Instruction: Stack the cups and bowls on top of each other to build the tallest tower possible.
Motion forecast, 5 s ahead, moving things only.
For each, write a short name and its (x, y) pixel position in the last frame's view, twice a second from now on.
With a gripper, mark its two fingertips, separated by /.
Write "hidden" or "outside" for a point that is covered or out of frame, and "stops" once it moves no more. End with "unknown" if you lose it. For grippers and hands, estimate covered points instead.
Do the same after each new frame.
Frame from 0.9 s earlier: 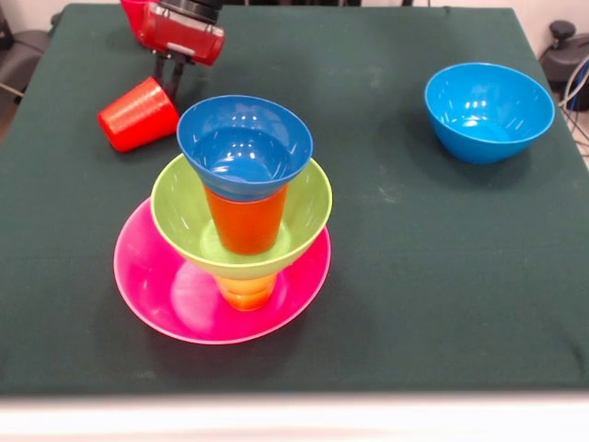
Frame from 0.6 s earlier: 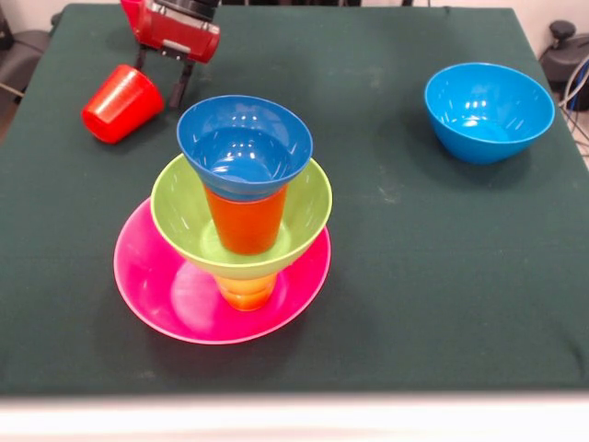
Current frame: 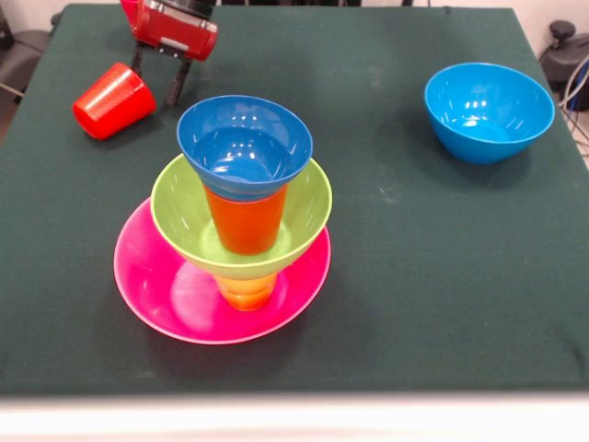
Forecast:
red plastic cup: (115, 101) (117, 107) (118, 116) (107, 114) (102, 112) (95, 106) (97, 102) stops
red robot gripper with black fingers: (130, 88)/(170, 104) (152, 100)/(163, 105) (143, 104)/(153, 109) (125, 97)/(160, 112) (116, 91)/(156, 109) (95, 72)/(135, 95) (88, 49)/(125, 74) (93, 46)/(118, 63) (96, 48)/(120, 64) (89, 36)/(130, 64) (91, 28)/(131, 58)

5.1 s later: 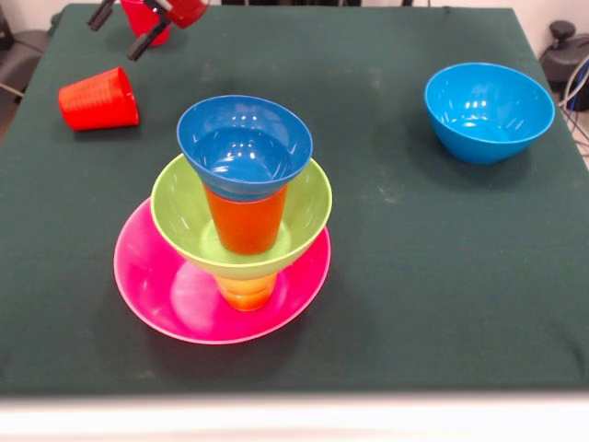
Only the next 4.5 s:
red plastic cup: (99, 100) (99, 100) (99, 100) (99, 100) (99, 100) (99, 100) (97, 108) (96, 116) stops
red robot gripper with black fingers: (92, 28)/(132, 58) (108, 36)/(147, 65) (117, 41)/(156, 69) (122, 49)/(159, 76) (118, 53)/(152, 81) (100, 51)/(134, 82) (88, 78)/(121, 106) (91, 102)/(104, 112) stops

